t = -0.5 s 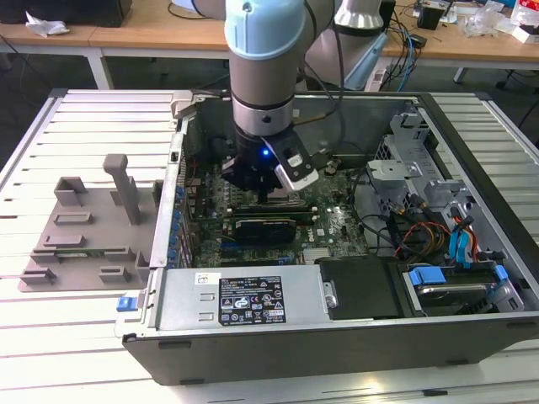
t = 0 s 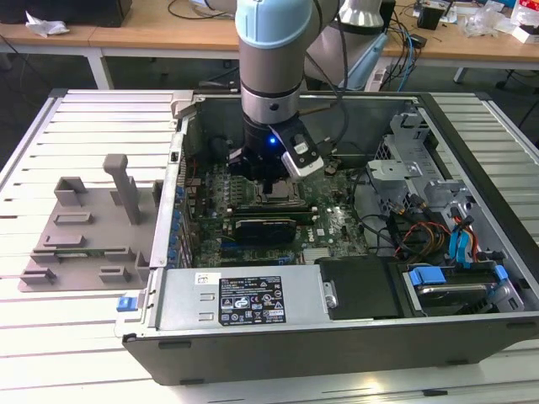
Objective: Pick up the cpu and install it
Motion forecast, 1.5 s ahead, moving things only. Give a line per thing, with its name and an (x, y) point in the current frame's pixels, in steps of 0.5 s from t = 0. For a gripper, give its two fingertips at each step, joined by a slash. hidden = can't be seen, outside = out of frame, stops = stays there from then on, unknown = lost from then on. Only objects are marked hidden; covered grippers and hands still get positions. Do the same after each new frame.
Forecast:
gripper: (268, 191)/(268, 191) (273, 188)/(273, 188) (278, 187)/(278, 187) (279, 184)/(278, 184)

